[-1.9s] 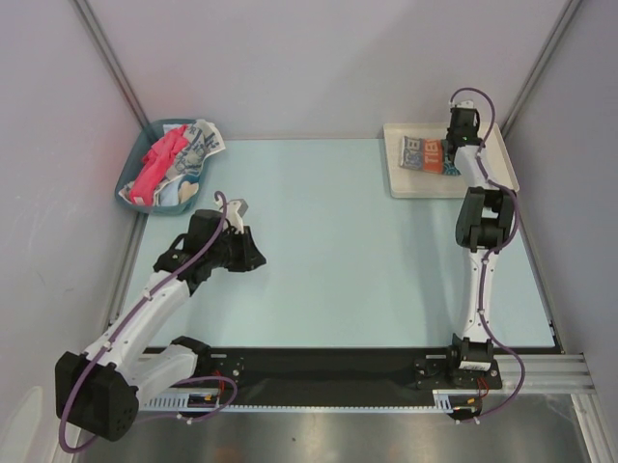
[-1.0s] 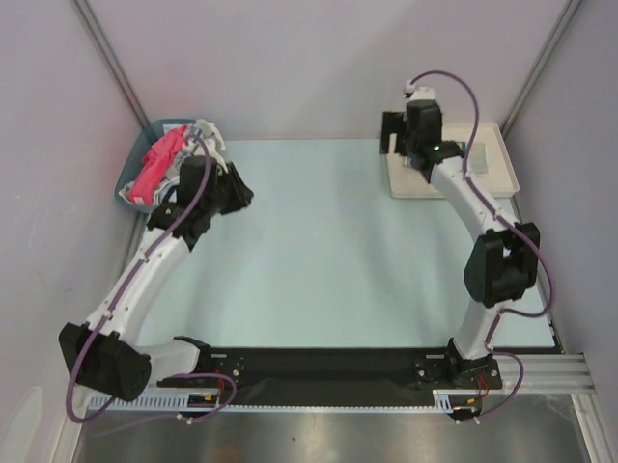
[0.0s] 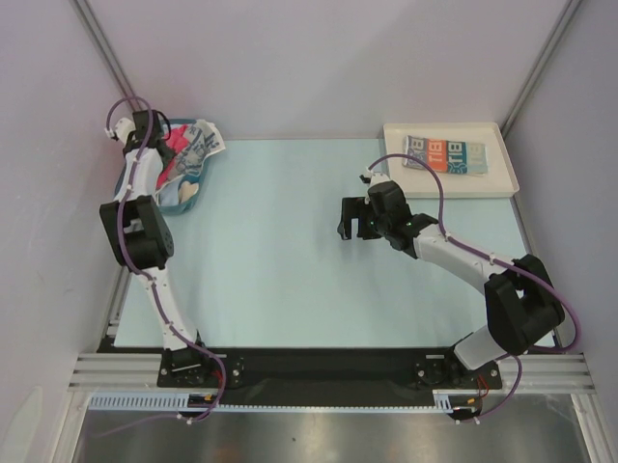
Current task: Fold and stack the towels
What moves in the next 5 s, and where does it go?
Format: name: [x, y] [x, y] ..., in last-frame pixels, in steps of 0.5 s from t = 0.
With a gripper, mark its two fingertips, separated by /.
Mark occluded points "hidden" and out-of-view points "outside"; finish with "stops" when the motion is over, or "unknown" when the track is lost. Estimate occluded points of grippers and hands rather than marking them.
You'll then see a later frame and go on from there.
pink towel: [158, 164] [164, 160] [240, 175] [264, 225] [272, 238] [272, 237] [273, 238] [283, 243] [287, 244] [289, 243] [292, 239]
blue and white patterned towel: [187, 156] [187, 156] [170, 177] [174, 176] stops
robot's left gripper: [161, 167]/[165, 162] [169, 128]/[169, 128] [244, 132]/[244, 132] [282, 241]/[287, 240] [264, 253]/[277, 248] [252, 263]/[265, 258] [252, 268]/[265, 263] [264, 273]/[276, 269] [275, 266]/[286, 263] [286, 261]/[286, 261] [277, 259]/[277, 259]
robot's right gripper: [339, 229]/[367, 226] [339, 228]/[366, 225] [342, 222]/[369, 219] [339, 233]/[367, 230] [335, 264]/[352, 261] [319, 261]/[335, 258] [323, 255]/[324, 255] [357, 235]/[357, 235] [370, 240]/[370, 240] [374, 238]/[374, 238] [393, 225]/[393, 225]

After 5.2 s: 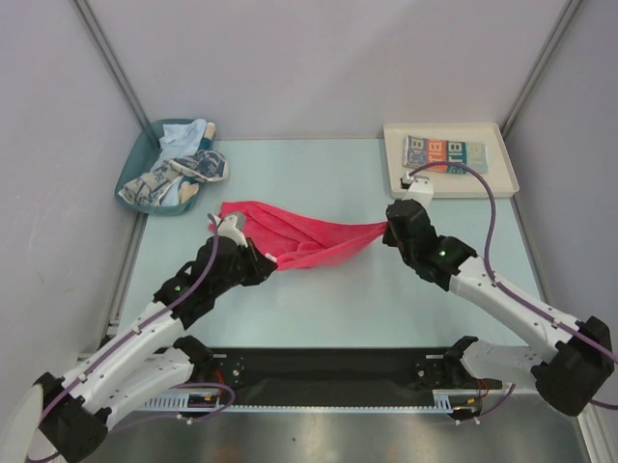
pink towel: [293, 237] [300, 252] [303, 257] [303, 257] [293, 245] [291, 239] stops
robot's left gripper: [275, 265]/[275, 265] [281, 309]/[286, 307] [284, 318]/[292, 317] [294, 308]/[299, 307] [287, 269]/[287, 269] [286, 237]/[292, 235] [277, 234]/[290, 230] [279, 269]/[292, 266] [286, 269]/[298, 265] [290, 261]/[300, 258] [295, 260]/[296, 259]
robot's right gripper: [390, 224]/[390, 224] [389, 258]/[389, 258] [393, 264]/[393, 264] [392, 263]/[392, 263] [385, 242]/[385, 242] [381, 234]/[381, 234] stops

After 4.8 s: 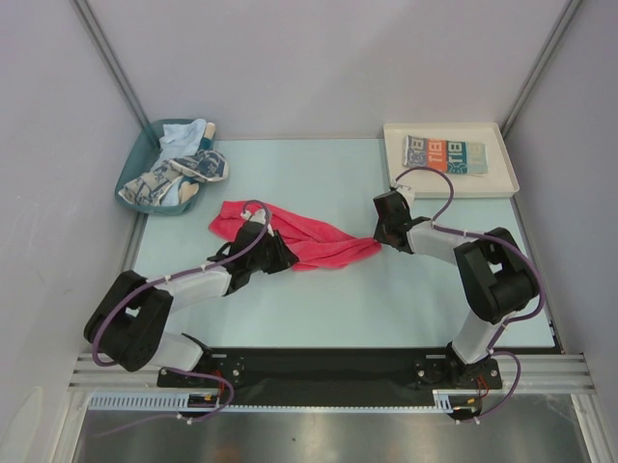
pink towel: [293, 237] [292, 237] [306, 224] [322, 209] [316, 214] [309, 229] [306, 209] [306, 221] [307, 230] stops
robot's left gripper: [294, 260]/[297, 259] [291, 256]/[291, 256] [282, 207]/[282, 207] [257, 171]/[257, 171] [236, 139]/[236, 139] [266, 129]/[266, 129] [268, 121]/[268, 121] [266, 160]/[266, 160] [263, 177]/[263, 177] [268, 206]/[268, 206] [265, 227]/[265, 227]
robot's right gripper: [382, 234]/[382, 234] [385, 226]/[385, 226] [390, 175]/[390, 175] [408, 121]/[408, 121] [414, 81]/[414, 81] [357, 115]/[357, 115] [360, 122]/[360, 122] [361, 148]/[361, 148] [361, 168]/[361, 168] [364, 190]/[364, 190] [363, 219]/[363, 219]

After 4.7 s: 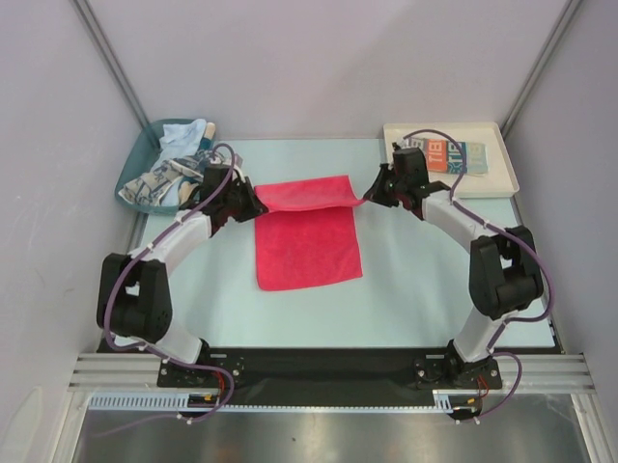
robot's left gripper: [267, 210]/[267, 210] [264, 234]/[264, 234] [261, 236]/[261, 236] [262, 259]/[262, 259] [265, 264]/[265, 264] [262, 255]/[262, 255] [261, 261]/[261, 261] [261, 273]/[261, 273] [260, 263]/[260, 263] [258, 289]/[264, 286] [244, 213]/[255, 208]
robot's right gripper: [365, 197]/[365, 197] [363, 221]/[363, 221] [362, 218]/[362, 218] [359, 239]/[359, 239] [358, 246]/[358, 246] [360, 239]/[360, 239] [358, 241]/[358, 241] [361, 251]/[361, 251] [363, 241]/[363, 241] [358, 267]/[372, 269] [352, 186]/[363, 188]

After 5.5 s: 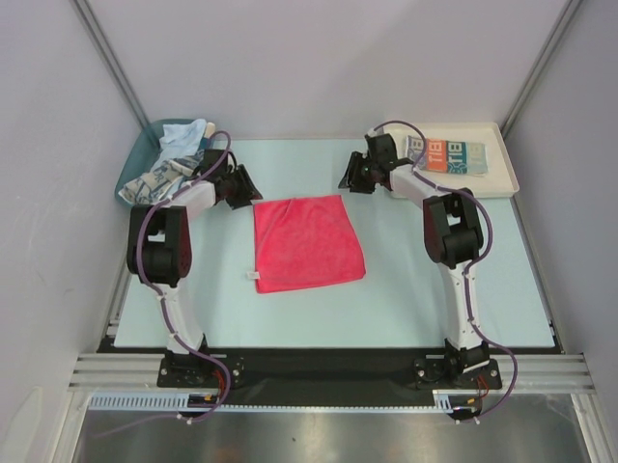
pink towel: [306, 245] [306, 245] [306, 245] [307, 244] [309, 241] [309, 240] [309, 240] [309, 240] [309, 240] [309, 233] [307, 224]
robot's left gripper: [251, 202]/[261, 197] [253, 208]/[262, 203] [257, 209]/[262, 206] [258, 208]/[258, 208] [255, 200]/[255, 200] [252, 196]/[258, 192] [250, 204]/[258, 199] [252, 204]/[258, 200] [258, 202]/[258, 202] [261, 188]/[261, 188] [258, 184]/[258, 184]
robot's right gripper: [340, 187]/[350, 190] [339, 193]/[348, 196] [336, 197]/[343, 200] [342, 197]/[342, 197] [354, 193]/[354, 193] [350, 186]/[361, 190] [346, 189]/[354, 192] [344, 189]/[350, 191] [348, 191]/[348, 192] [354, 181]/[354, 181] [359, 174]/[359, 174]

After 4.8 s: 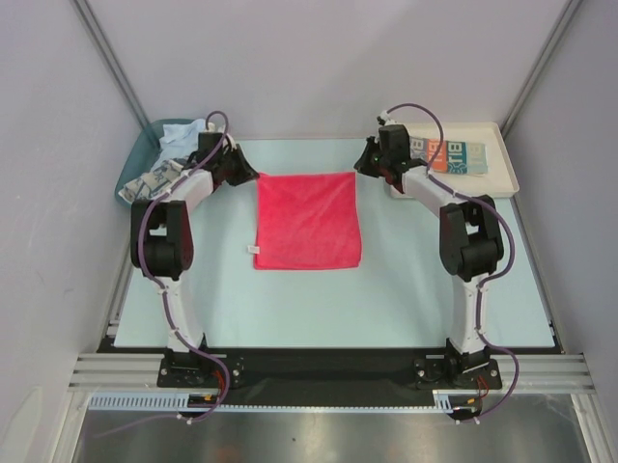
pink towel: [307, 223] [307, 227] [307, 227] [307, 227] [307, 227] [307, 226] [308, 222] [307, 226] [307, 234] stops
robot's left gripper: [258, 176]/[258, 176] [258, 191]/[258, 191] [257, 187]/[257, 187] [258, 186]/[258, 186] [258, 187]/[258, 187] [258, 185]/[258, 185] [258, 182]/[258, 182] [254, 185]/[254, 185] [255, 212]/[255, 212] [254, 231]/[260, 228] [252, 231]/[260, 228]
robot's right gripper: [357, 166]/[357, 166] [359, 178]/[360, 178] [345, 180]/[352, 181] [343, 181]/[351, 183] [343, 181]/[349, 183] [345, 182]/[345, 182] [350, 171]/[350, 171] [356, 180]/[356, 180] [357, 196]/[357, 196] [355, 222]/[360, 223] [356, 219]/[366, 221]

